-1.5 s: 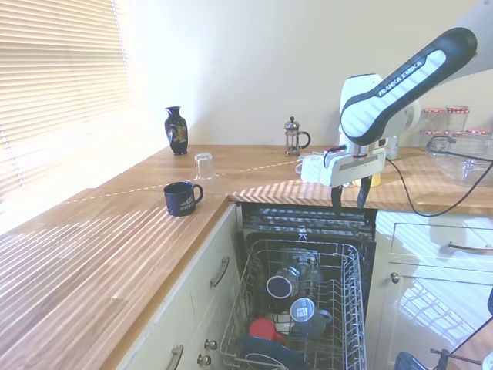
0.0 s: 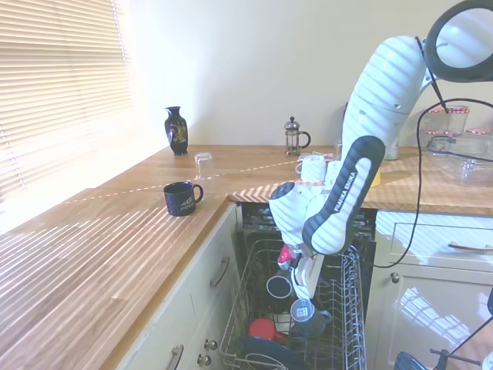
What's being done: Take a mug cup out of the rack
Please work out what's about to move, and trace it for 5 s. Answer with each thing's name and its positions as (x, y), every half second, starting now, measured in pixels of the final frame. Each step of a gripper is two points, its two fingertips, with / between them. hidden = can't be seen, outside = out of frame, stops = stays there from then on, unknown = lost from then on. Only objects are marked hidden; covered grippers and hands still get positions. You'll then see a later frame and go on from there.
gray-blue mug: (309, 318) (309, 318) (309, 318) (308, 317) (306, 315) (303, 312) (296, 298) (283, 267) (280, 187) (293, 172) (298, 178)
gripper: (325, 287)/(320, 310) (323, 301)/(321, 325) (323, 304)/(320, 328) (319, 307)/(316, 328) (320, 314)/(317, 323) (319, 313)/(318, 314) (311, 304)/(311, 304) (297, 269)/(297, 270) (292, 197)/(292, 197) (303, 183)/(303, 183) (308, 188)/(308, 188)

